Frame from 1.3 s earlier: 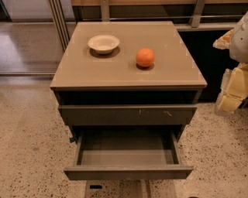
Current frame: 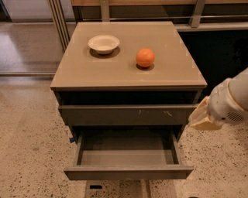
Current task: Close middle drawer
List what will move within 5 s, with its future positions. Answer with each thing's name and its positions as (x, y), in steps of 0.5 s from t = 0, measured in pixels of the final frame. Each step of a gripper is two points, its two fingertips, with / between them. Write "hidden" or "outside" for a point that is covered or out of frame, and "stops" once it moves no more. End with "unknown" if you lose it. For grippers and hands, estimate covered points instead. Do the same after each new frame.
gray drawer: (128, 154) (128, 154) (128, 154) (128, 154) (128, 154) (128, 154) (128, 154) (128, 153) (128, 149) (127, 145) (127, 141)
robot gripper: (190, 125)/(189, 119) (176, 151)/(174, 146) (170, 162)/(169, 158) (170, 168)/(168, 165) (169, 181)/(167, 177) (165, 186)/(164, 182) (165, 184)/(164, 180) (163, 177)/(162, 173) (160, 170)/(160, 166) (159, 163)/(159, 160) (158, 156)/(158, 153)

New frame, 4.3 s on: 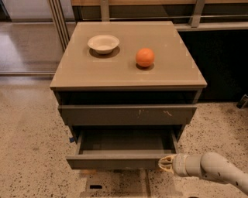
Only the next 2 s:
gray drawer: (127, 146) (127, 142) (127, 138) (127, 134) (127, 131)
robot gripper: (159, 165)/(159, 162) (158, 158)/(158, 155) (156, 152)/(157, 149) (155, 146)/(155, 143) (153, 142)/(153, 139)

